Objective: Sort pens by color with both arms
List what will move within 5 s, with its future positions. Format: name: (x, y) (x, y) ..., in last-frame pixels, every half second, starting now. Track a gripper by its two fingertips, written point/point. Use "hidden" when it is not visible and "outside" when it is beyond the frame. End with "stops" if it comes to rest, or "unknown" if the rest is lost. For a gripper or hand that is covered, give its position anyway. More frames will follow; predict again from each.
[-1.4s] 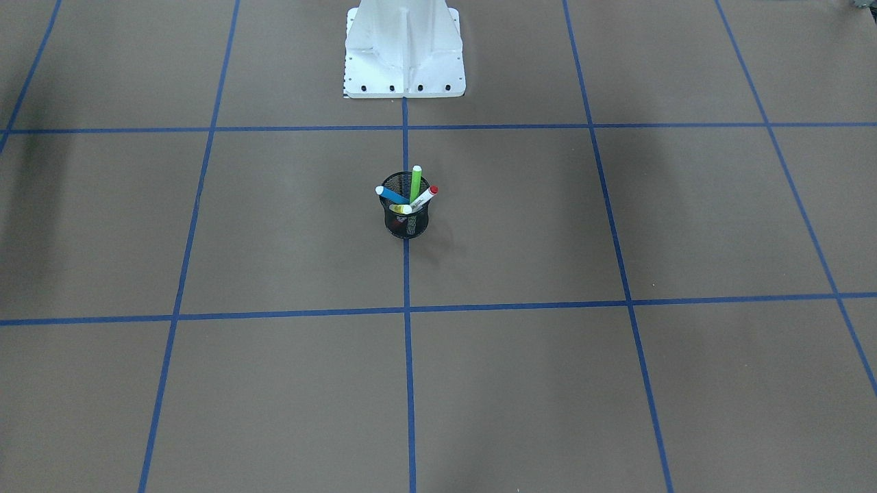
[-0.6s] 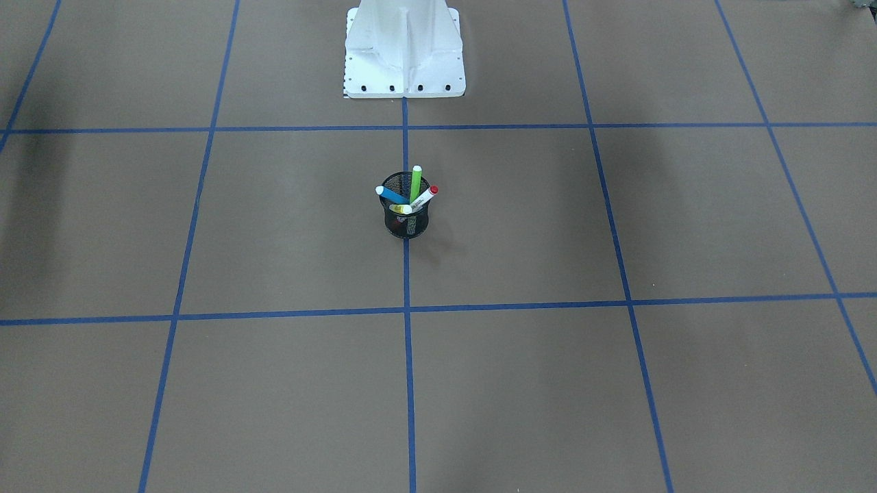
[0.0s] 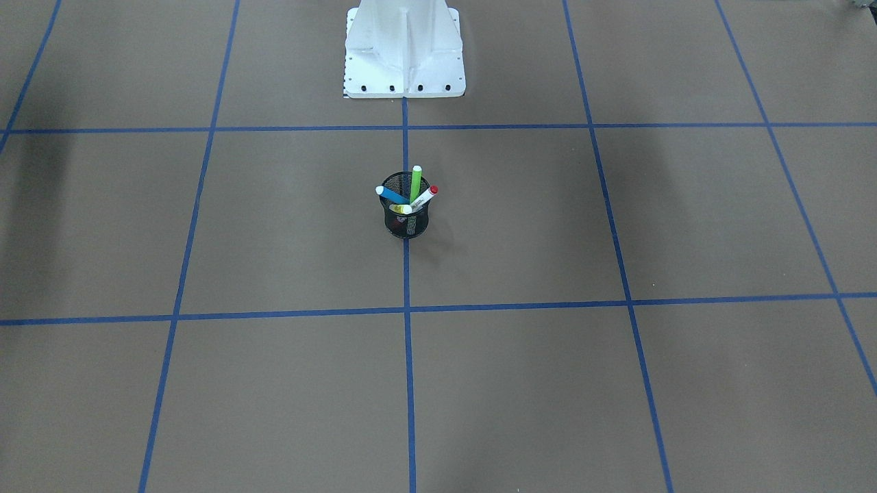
robot's left gripper: outside outside outside/(858, 198) outside/(842, 200) outside/(839, 200) outside/(836, 202) outside/(833, 202) outside/(835, 212) stops
robot's right gripper: outside outside outside (78, 235)/(16, 275) (185, 232)/(126, 271) (276, 221)/(220, 256) (353, 214)/(297, 244) (381, 190)/(334, 221) (381, 172)/(346, 201) (388, 171)/(358, 197) (388, 181)/(370, 196)

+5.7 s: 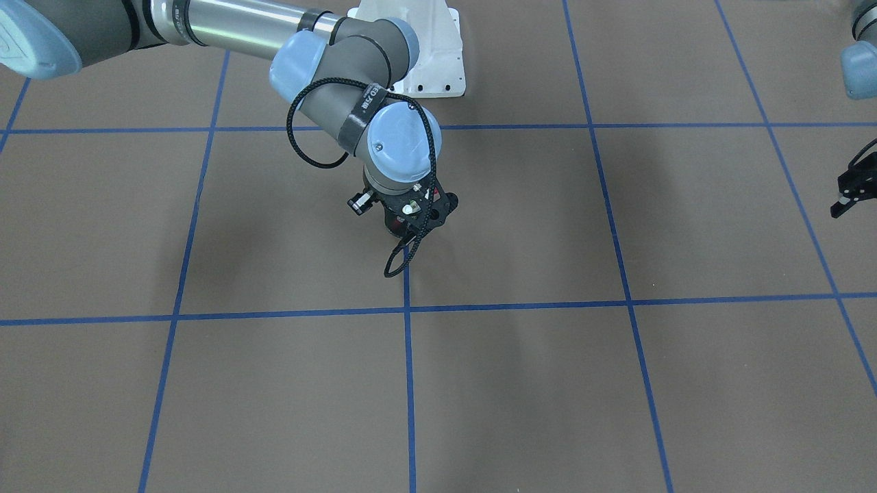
blue pen: hidden hidden hidden hidden hidden hidden hidden hidden (407, 190) (410, 167) (399, 171)
red and white marker: (417, 204) (417, 204) (417, 204) (417, 204) (417, 204) (417, 204) (412, 204) (405, 204) (398, 204) (401, 198) (404, 194)
yellow pen: (401, 210) (401, 210) (401, 210) (401, 210) (401, 210) (401, 210) hidden hidden hidden (415, 194) (415, 194)
robot's right gripper: (389, 184)/(374, 198) (387, 186)/(379, 193) (384, 187)/(384, 187) (389, 181)/(378, 191) (397, 170)/(368, 197) (393, 173)/(370, 194) (390, 176)/(374, 190) (387, 179)/(380, 185) (390, 171)/(383, 178) (392, 138)/(385, 146) (385, 117)/(376, 125)

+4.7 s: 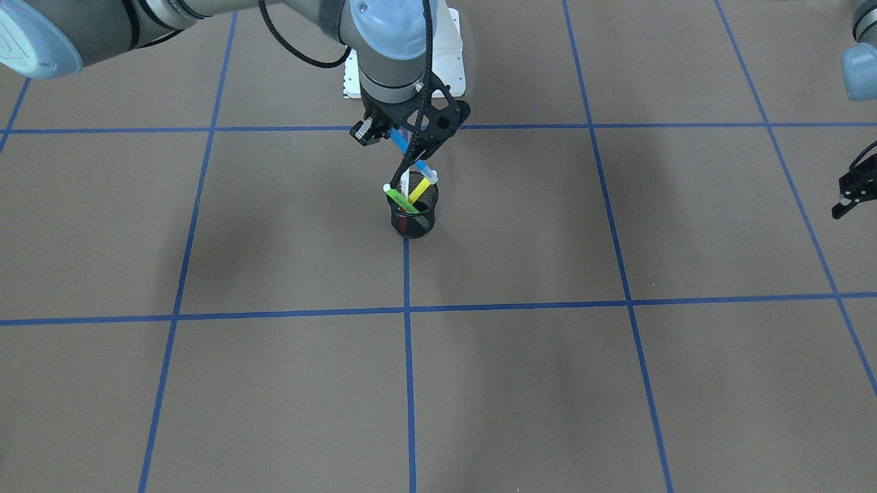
blue pen: (412, 153) (389, 183) (366, 212) (319, 289) (248, 414) (230, 429) (221, 425) (271, 410) (326, 395) (359, 386) (361, 385)
robot's left gripper: outside/(837, 217) outside/(836, 216) outside/(835, 216) outside/(834, 216) outside/(834, 216) outside/(830, 217) outside/(822, 218) (876, 241)/(818, 219) stops
robot's right gripper: (391, 124)/(384, 131) (376, 122)/(367, 129) (345, 171)/(333, 176) (316, 269)/(304, 271) (257, 375)/(244, 376) (203, 406)/(190, 406) (231, 388)/(220, 388) (293, 374)/(282, 374) (356, 354)/(346, 353) (366, 350)/(356, 350) (376, 346)/(353, 346)

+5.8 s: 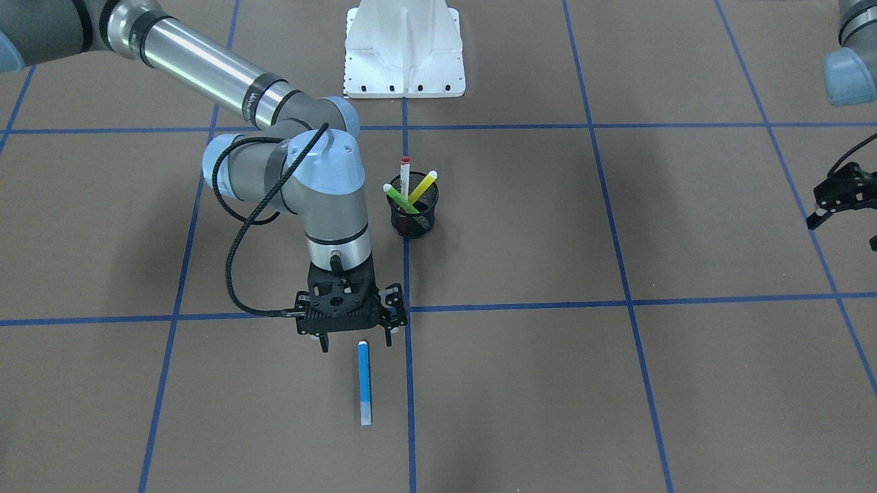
robot's left gripper: (868, 248)/(809, 228) (791, 257)/(736, 243) (683, 248)/(625, 236) (581, 221)/(522, 211) (478, 197)/(422, 190) (439, 174)/(398, 170) (423, 162)/(394, 161) (420, 163)/(392, 161) (416, 160)/(391, 158) stops
robot's right gripper: (385, 345)/(327, 350) (334, 351)/(272, 356) (250, 361)/(182, 370) (160, 358)/(90, 371) (100, 345)/(28, 361) (83, 338)/(11, 355) stops

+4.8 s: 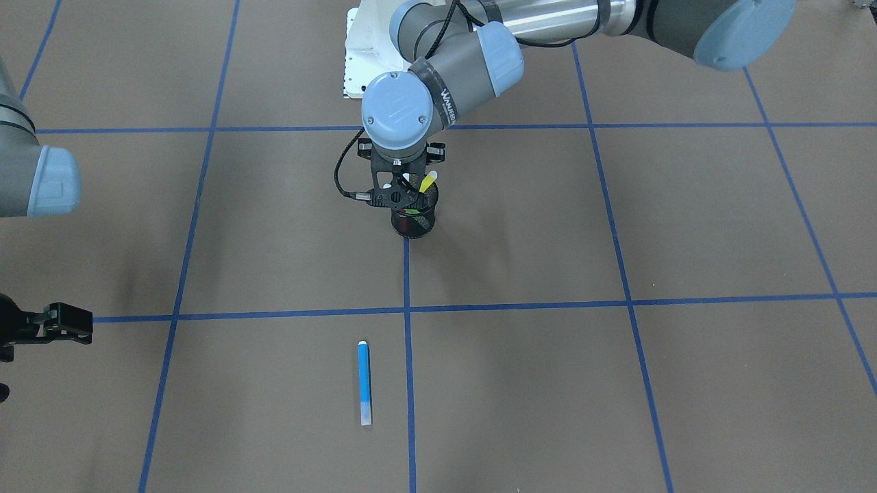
red and white marker: (404, 194) (401, 183) (398, 172) (397, 163) (404, 162) (410, 162) (411, 199) (410, 253) (408, 313) (406, 349) (405, 374)
robot's left gripper: (414, 160)/(394, 159) (407, 158)/(398, 157) (403, 144)/(394, 143) (407, 114)/(398, 112) (416, 90)/(406, 88) (423, 109)/(412, 106) (425, 147)/(414, 145) (418, 211)/(407, 210) (412, 275)/(402, 275) (406, 320)/(396, 320) (405, 349)/(395, 348)

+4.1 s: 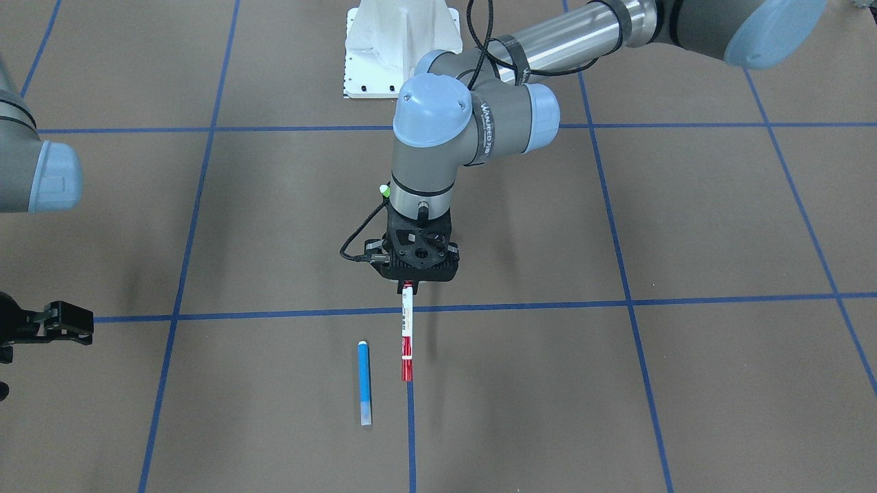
red and white marker: (407, 331) (406, 357) (405, 382) (403, 400) (400, 397) stops
robot's left gripper: (411, 289)/(401, 289) (406, 330)/(396, 330) (406, 353)/(396, 352) (413, 358)/(401, 357) (428, 358)/(387, 355) (433, 363)/(382, 359) (441, 346)/(383, 342) (481, 294)/(418, 290) (572, 253)/(507, 244) (637, 237)/(572, 224) (709, 240)/(643, 223)
robot's right gripper: (86, 338)/(14, 355) (88, 339)/(15, 356) (91, 339)/(18, 356) (93, 340)/(21, 357) (94, 340)/(22, 357) (97, 342)/(24, 359) (104, 343)/(30, 359) (114, 341)/(40, 356) (148, 319)/(76, 328) (207, 291)/(138, 296) (274, 264)/(207, 267)

